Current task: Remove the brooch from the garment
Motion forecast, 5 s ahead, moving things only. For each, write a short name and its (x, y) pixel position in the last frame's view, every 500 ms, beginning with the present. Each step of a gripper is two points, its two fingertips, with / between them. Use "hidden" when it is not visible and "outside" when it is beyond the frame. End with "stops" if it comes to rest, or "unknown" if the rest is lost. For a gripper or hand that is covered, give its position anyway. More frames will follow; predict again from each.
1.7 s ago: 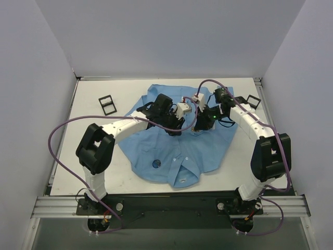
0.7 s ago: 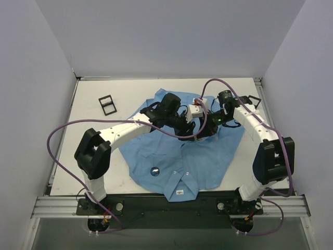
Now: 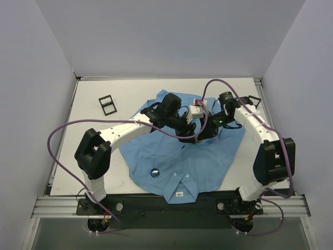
robot's left gripper: (194, 135)/(196, 142) (196, 137)/(197, 144) (192, 134)/(193, 140) (194, 139)/(195, 145) (199, 138)/(199, 144) (199, 139)/(200, 144) stops

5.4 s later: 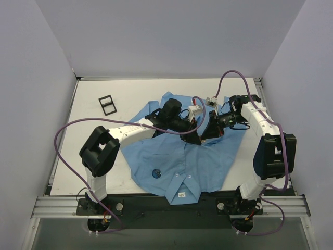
gold leaf-shaped brooch: (202, 141) (202, 141) (202, 141) (202, 141) (201, 141) (200, 139) (199, 136) (198, 132) (204, 123) (207, 124) (207, 139)
blue shirt: (182, 145) (182, 145) (182, 144) (182, 144) (182, 144) (182, 144) (182, 143) (183, 142) (183, 137) (182, 132) (180, 129)
round dark blue brooch: (157, 173) (157, 173) (157, 173) (157, 173) (157, 174) (157, 174) (158, 173) (160, 172) (161, 165) (161, 160) (159, 156)
robot's left gripper: (200, 141)/(201, 143) (200, 140)/(201, 141) (200, 139)/(201, 141) (200, 139)/(201, 141) (198, 137)/(200, 139) (195, 137)/(197, 141) (195, 143)/(195, 143) (196, 142)/(196, 142) (195, 141)/(195, 141) (187, 121)/(188, 122) (188, 118)/(189, 124)
robot's right gripper: (201, 138)/(201, 137) (200, 138)/(200, 137) (200, 138)/(200, 137) (200, 138)/(200, 137) (200, 139)/(200, 138) (201, 138)/(201, 137) (201, 135)/(201, 134) (197, 131)/(198, 130) (196, 123)/(197, 122) (213, 117)/(214, 117) (209, 136)/(210, 135)

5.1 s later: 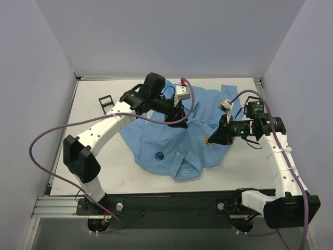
gold leaf-shaped brooch: (207, 142) (204, 147) (202, 151) stops
robot's left gripper: (187, 120)/(188, 127) (191, 140)/(190, 146) (198, 149)/(197, 155) (198, 149)/(198, 155) (200, 150)/(199, 155) (200, 152)/(200, 157) (201, 153)/(201, 156) stops
robot's right gripper: (208, 140)/(209, 139) (204, 148)/(204, 147) (203, 149)/(203, 148) stops

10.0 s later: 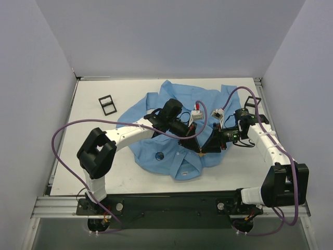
gold leaf-shaped brooch: (201, 153) (199, 145) hidden hidden hidden hidden hidden hidden hidden hidden hidden
robot's left gripper: (200, 151)/(200, 151) (193, 140)/(193, 140) (163, 114)/(163, 114) (123, 105)/(123, 105) (115, 111)/(115, 111) (108, 105)/(108, 105) (106, 104)/(106, 104) (106, 105)/(106, 105) (107, 106)/(107, 106) (107, 107)/(107, 107) (107, 108)/(109, 109)
robot's right gripper: (201, 151)/(202, 148) (203, 153)/(205, 144) (210, 155)/(216, 139) stops

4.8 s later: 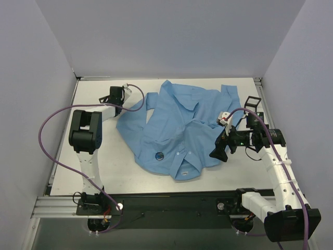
robot's left gripper: (107, 107)/(108, 108) (107, 108)/(110, 110) (106, 106)/(111, 110) (106, 104)/(111, 107) (110, 104)/(115, 108) (152, 132)/(153, 137) (156, 152)/(156, 155) (158, 157)/(158, 160) (160, 151)/(159, 164) (161, 150)/(161, 161) (162, 152)/(162, 157)

